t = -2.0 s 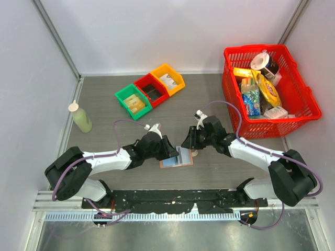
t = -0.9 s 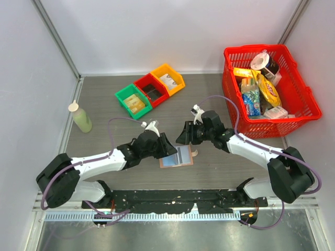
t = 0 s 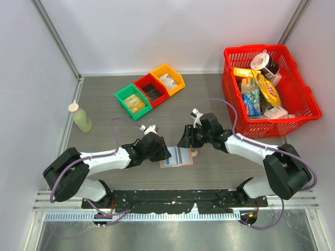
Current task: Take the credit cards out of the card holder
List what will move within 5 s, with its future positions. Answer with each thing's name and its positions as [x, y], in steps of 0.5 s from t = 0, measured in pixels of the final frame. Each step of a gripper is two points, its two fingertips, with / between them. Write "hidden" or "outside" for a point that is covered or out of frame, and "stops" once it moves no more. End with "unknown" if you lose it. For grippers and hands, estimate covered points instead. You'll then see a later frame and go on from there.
tan card holder with clear sleeves: [176, 156] [176, 156] [176, 156] [176, 156] [176, 156] [178, 156] [182, 156] stops
robot's left gripper: [164, 156]/[170, 154] [163, 156]/[170, 154] [164, 156]/[170, 154] [166, 153]/[172, 151] [154, 156]/[159, 155] [157, 157]/[161, 156] [159, 156]/[162, 156] [162, 157]/[165, 156] stops
robot's right gripper: [178, 146]/[185, 145] [178, 149]/[185, 149] [177, 150]/[183, 150] [176, 153]/[181, 153] [163, 151]/[173, 147] [166, 154]/[175, 151] [171, 152]/[173, 151] [174, 154]/[183, 149] [171, 160]/[182, 153] [173, 161]/[183, 154] [171, 162]/[180, 154]

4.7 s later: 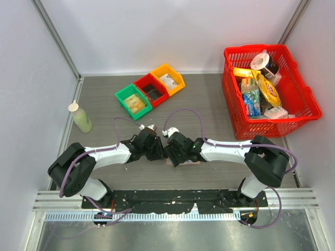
tan card holder with clear sleeves: [183, 155] [181, 155] [180, 154] [180, 154] [181, 154] [183, 153] [184, 153] [186, 151] [188, 148] [187, 150] [184, 152]
robot's left gripper: [164, 157]/[167, 156] [164, 158]/[167, 157] [164, 158]/[166, 157] [166, 157]/[166, 157] [168, 153]/[169, 153] [159, 151]/[166, 148] [159, 151]/[166, 149] [159, 151]/[166, 149] [164, 152]/[171, 150] [171, 149]/[179, 147] [169, 152]/[177, 149]
robot's right gripper: [173, 162]/[182, 155] [171, 161]/[179, 154] [172, 160]/[178, 154] [173, 158]/[179, 153] [171, 160]/[180, 153] [170, 161]/[181, 153] [173, 161]/[180, 156] [177, 155]/[177, 155] [185, 146]/[193, 143] [188, 147]/[192, 146] [187, 149]/[192, 148]

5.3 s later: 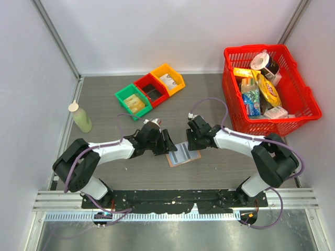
tan card holder with clear sleeves: [183, 154] [178, 155] [174, 157] stops
robot's left gripper: [169, 152]/[176, 149] [168, 152]/[176, 149] [158, 152]/[169, 149] [160, 152]/[170, 149] [161, 148]/[172, 147] [164, 151]/[173, 151] [165, 150]/[176, 150] [161, 153]/[171, 154] stops
robot's right gripper: [189, 149]/[195, 148] [183, 151]/[187, 151] stops

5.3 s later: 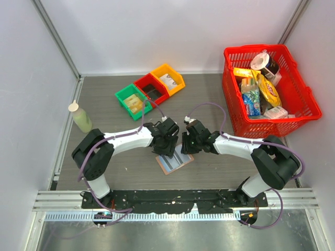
tan card holder with clear sleeves: [175, 158] [175, 158] [175, 159] [175, 159] [175, 158] [175, 157] [175, 157] [176, 157] [177, 156] [179, 156] [183, 154]
robot's left gripper: [162, 155]/[172, 157] [167, 158]/[177, 160] [165, 157]/[178, 167] [162, 156]/[175, 167] [159, 160]/[172, 168] [148, 162]/[161, 163] [158, 161]/[164, 160] [160, 161]/[161, 160] stops
robot's right gripper: [182, 152]/[186, 152] [182, 152]/[185, 152] [182, 152]/[185, 152] [182, 152]/[185, 152] [182, 152]/[185, 152] [181, 154]/[188, 152] [180, 156]/[190, 154] [168, 159]/[179, 154] [165, 160]/[178, 154] [165, 162]/[177, 157] [172, 159]/[174, 159]

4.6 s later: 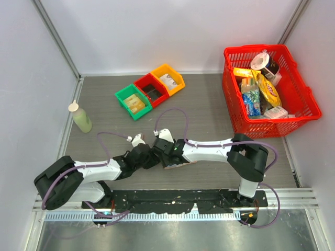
tan card holder with clear sleeves: [179, 156] [184, 153] [186, 152] [184, 153] [181, 154] [179, 155] [177, 155] [175, 156] [172, 157] [170, 157] [168, 158]
robot's left gripper: [160, 159]/[160, 159] [159, 160]/[160, 160] [162, 159]/[166, 158] [170, 156]/[176, 153] [171, 154]/[180, 148] [178, 151]/[178, 151] [175, 147]/[175, 147] [160, 152]/[160, 152] [161, 155]/[163, 155] [165, 155]/[165, 155] [164, 154]/[164, 154]
robot's right gripper: [166, 162]/[175, 157] [174, 159]/[175, 158] [181, 152]/[186, 151] [187, 154]/[190, 153] [186, 153]/[188, 153] [186, 153]/[188, 153] [185, 150]/[191, 149] [175, 148]/[179, 148] [165, 154]/[167, 154] [165, 155]/[167, 155] [169, 156]/[173, 156]

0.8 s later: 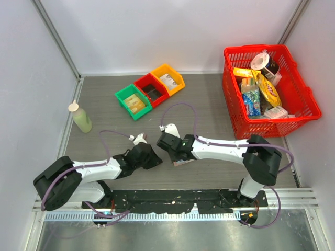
tan card holder with clear sleeves: [187, 152] [185, 153] [182, 154] [180, 154] [178, 155] [176, 156] [173, 156] [171, 157] [169, 158] [167, 158] [165, 159]
robot's left gripper: [160, 161]/[161, 160] [168, 157]/[172, 155] [171, 155]/[180, 150] [173, 152]/[178, 149] [178, 151]/[178, 151] [167, 145]/[167, 145] [159, 154]/[160, 154] [163, 155]/[166, 155] [164, 155]/[164, 155] [161, 155]/[161, 155] [140, 152]/[152, 150]
robot's right gripper: [175, 156]/[178, 154] [190, 155]/[194, 154] [185, 153]/[188, 153] [186, 153]/[188, 153] [186, 154]/[190, 154] [181, 148]/[185, 148] [168, 151]/[171, 152] [165, 154]/[167, 155] [166, 155]/[169, 156] [172, 157]/[177, 157] [174, 158]/[179, 158]

